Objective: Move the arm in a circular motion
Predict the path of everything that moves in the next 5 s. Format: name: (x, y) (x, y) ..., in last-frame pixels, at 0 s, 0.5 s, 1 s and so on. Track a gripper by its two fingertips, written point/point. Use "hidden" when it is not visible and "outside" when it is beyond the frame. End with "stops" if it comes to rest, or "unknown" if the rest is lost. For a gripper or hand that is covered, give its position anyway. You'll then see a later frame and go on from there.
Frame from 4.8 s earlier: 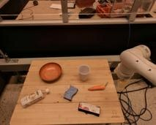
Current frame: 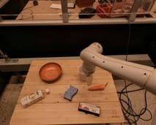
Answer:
robot's right gripper: (89, 85)/(84, 70) (87, 87)/(81, 72) (75, 81)/(67, 68) (69, 74)/(62, 62) (74, 68)/(68, 57) (84, 62)/(81, 49) (93, 62)/(91, 50) (99, 72)/(95, 58) (99, 84)/(92, 69) (89, 91)/(81, 75) (72, 87)/(63, 72)

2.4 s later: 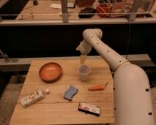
robot's right gripper: (82, 63)/(78, 51) (92, 61)/(89, 49) (98, 69)/(94, 56) (100, 81)/(94, 66) (91, 91)/(84, 74) (76, 88)/(68, 73) (65, 80)/(57, 67) (70, 68)/(63, 56) (83, 63)/(77, 52) (98, 65)/(93, 53) (108, 76)/(103, 62)

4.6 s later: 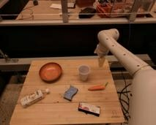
robot's right gripper: (101, 67)/(96, 54) (108, 79)/(102, 64) (99, 85)/(92, 70) (81, 90)/(73, 75) (67, 86)/(58, 72) (66, 73)/(57, 61) (76, 63)/(69, 52) (90, 62)/(84, 50) (105, 69)/(99, 56) (110, 81)/(102, 66) (99, 89)/(90, 73)

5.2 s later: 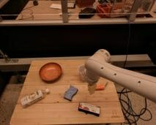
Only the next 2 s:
robot's right gripper: (91, 93)/(83, 77) (76, 95)/(66, 79) (68, 81)/(59, 69) (71, 68)/(63, 57) (84, 65)/(78, 53)

